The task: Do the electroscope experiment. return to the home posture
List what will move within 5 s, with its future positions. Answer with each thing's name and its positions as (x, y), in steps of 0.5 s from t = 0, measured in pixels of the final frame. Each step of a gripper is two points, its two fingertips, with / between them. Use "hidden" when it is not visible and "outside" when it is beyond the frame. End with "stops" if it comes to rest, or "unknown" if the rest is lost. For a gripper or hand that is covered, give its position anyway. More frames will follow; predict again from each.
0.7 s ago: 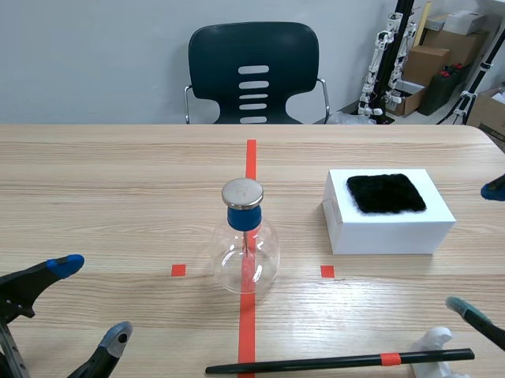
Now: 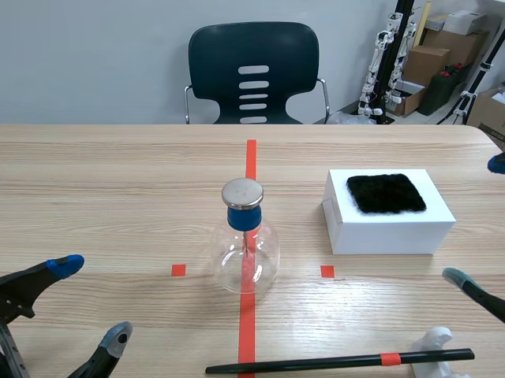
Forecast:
left gripper: (80, 260)/(127, 326) (80, 260)/(127, 326) (80, 260)/(127, 326) (80, 260)/(127, 326) (80, 260)/(127, 326) (80, 260)/(127, 326) (80, 260)/(127, 326) (80, 260)/(127, 326) (80, 260)/(127, 326) (54, 249)/(98, 318) (9, 232)/(49, 306)
right gripper: (490, 165)/(446, 272) (490, 164)/(446, 272) (489, 164)/(445, 272) (487, 163)/(442, 271) (482, 161)/(434, 269) (477, 158)/(425, 268) (457, 190)/(395, 294) (453, 193)/(383, 294) (457, 186)/(384, 284) stops

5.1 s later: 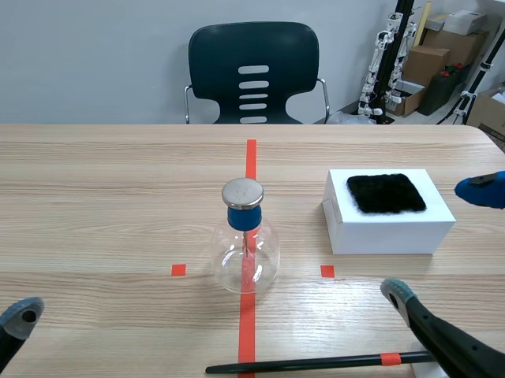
left gripper: (0, 228)/(39, 303) (28, 164)/(75, 248) (19, 179)/(70, 260) (10, 194)/(64, 272) (4, 208)/(61, 285) (6, 213)/(62, 295) stops

